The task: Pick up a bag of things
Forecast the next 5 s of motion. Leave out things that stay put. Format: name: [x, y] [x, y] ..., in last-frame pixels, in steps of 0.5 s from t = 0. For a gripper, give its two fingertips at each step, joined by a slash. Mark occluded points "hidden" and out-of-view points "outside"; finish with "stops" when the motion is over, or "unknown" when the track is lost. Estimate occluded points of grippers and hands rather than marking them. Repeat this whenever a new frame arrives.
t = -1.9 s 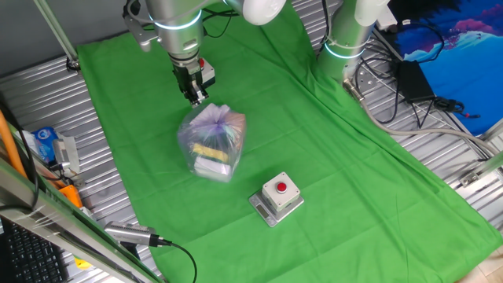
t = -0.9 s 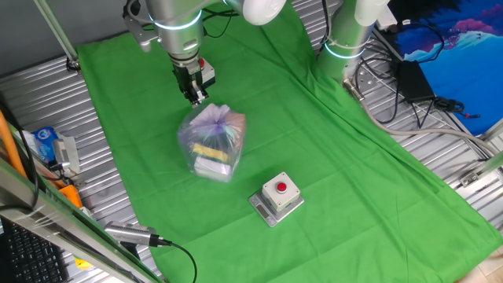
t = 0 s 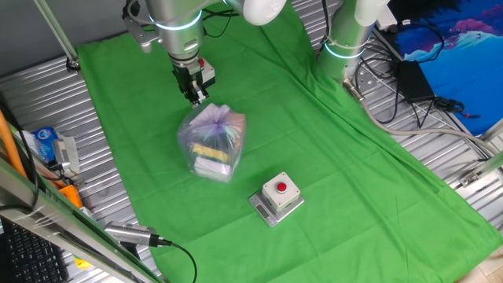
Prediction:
gripper: [195, 105]/[195, 105] [195, 105]/[195, 105] [195, 105]/[195, 105] [195, 105]/[195, 105] [195, 105]/[195, 105] [195, 105]/[195, 105] [195, 105]/[195, 105] [195, 105]/[195, 105] [195, 105]/[195, 105] [198, 107]/[198, 107] [211, 116]/[211, 116]

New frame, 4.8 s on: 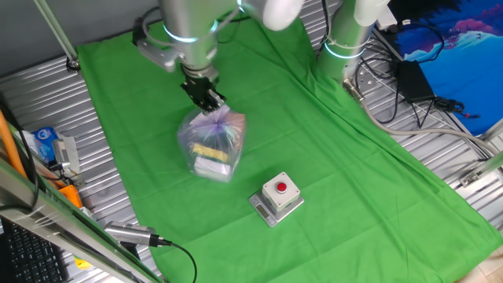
gripper: [207, 113]/[207, 113] [217, 115]/[217, 115] [218, 116]/[217, 115] [223, 118]/[213, 112] stops

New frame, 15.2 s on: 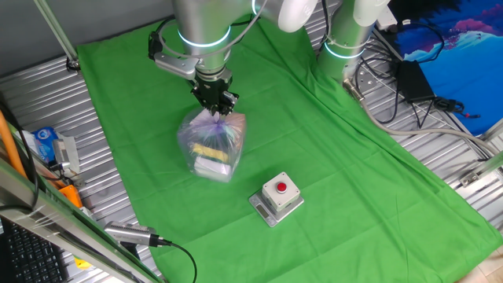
gripper: [221, 116]/[215, 114] [221, 116]/[215, 114] [221, 116]/[215, 114] [221, 116]/[215, 114] [224, 117]/[218, 115] [234, 122]/[223, 118] [236, 124]/[223, 119] [234, 125]/[222, 120] [229, 124]/[216, 119] stops

